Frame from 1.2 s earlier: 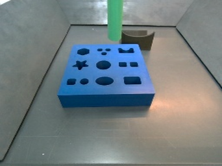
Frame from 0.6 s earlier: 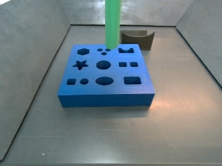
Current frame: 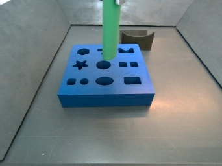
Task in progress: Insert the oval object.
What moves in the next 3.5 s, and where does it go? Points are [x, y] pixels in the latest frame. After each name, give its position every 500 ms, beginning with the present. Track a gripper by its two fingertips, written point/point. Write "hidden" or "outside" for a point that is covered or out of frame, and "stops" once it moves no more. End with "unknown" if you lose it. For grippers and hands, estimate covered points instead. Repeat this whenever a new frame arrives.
green oval peg: [111, 21] [109, 26] [108, 31] [106, 41] [105, 50] [106, 54] [106, 63] [106, 71]
gripper: [120, 2]/outside [115, 10]/[105, 4] [110, 18]/[106, 11] [105, 29]/[108, 21] [103, 40]/[107, 32] [104, 44]/[107, 35] [104, 51]/[107, 42] [103, 64]/[106, 55]

